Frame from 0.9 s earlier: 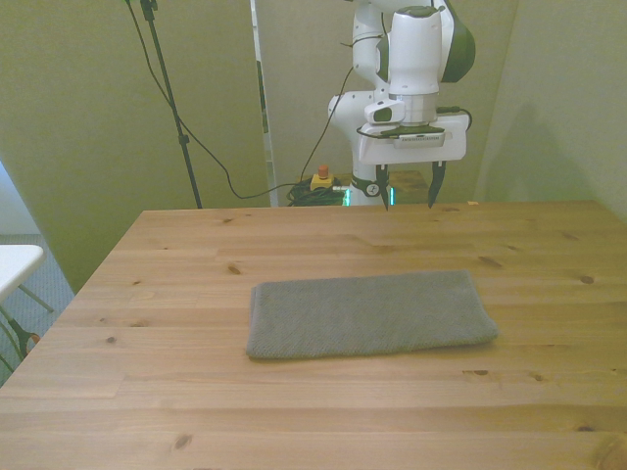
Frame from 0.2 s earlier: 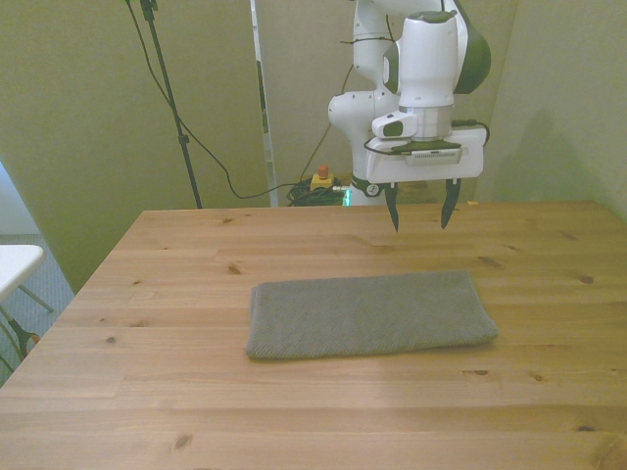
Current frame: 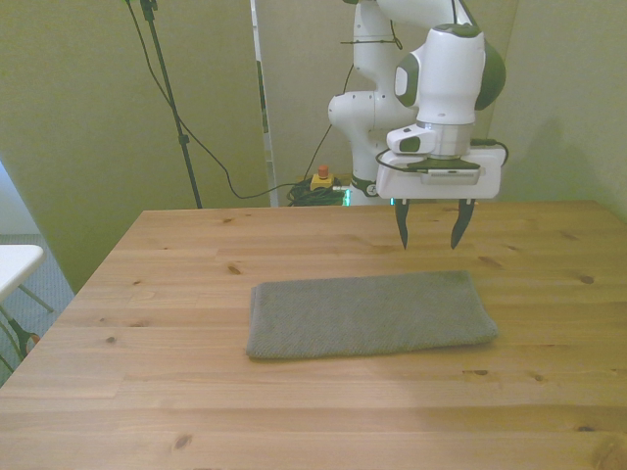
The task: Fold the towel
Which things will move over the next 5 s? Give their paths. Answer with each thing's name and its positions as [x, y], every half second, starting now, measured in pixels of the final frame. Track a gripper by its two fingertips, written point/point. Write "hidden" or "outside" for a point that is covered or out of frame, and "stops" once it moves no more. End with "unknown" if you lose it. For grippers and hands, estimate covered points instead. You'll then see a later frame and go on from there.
gray towel: [368, 315] [368, 315] [368, 315] [368, 315] [368, 315] [368, 314] [367, 314] [364, 311] [351, 306] [329, 301] [313, 301]
gripper: [409, 248]/[454, 248] [438, 268]/[483, 275] [460, 275]/[499, 289] [443, 282]/[481, 297] [426, 288]/[466, 303] [426, 289]/[462, 303] [429, 293]/[444, 299] [427, 287]/[429, 287] [397, 263]/[397, 263] [342, 247]/[342, 247] [282, 261]/[282, 261]

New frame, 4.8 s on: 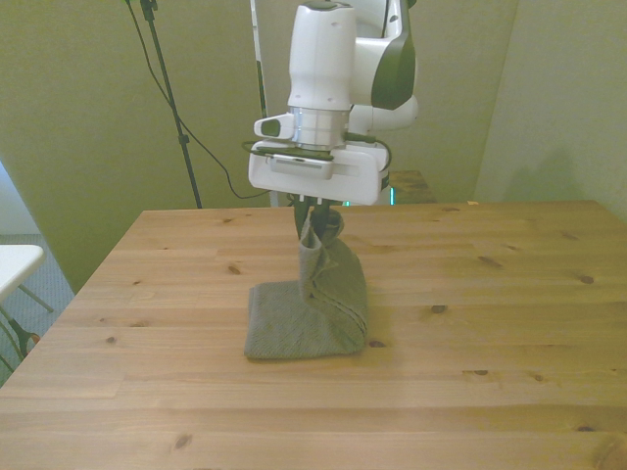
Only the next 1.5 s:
gray towel: [318, 299] [308, 303] [297, 307] [288, 310]
gripper: [306, 251]/[306, 251] [271, 274]/[272, 274] [261, 287]/[269, 288] [248, 265]/[274, 267]

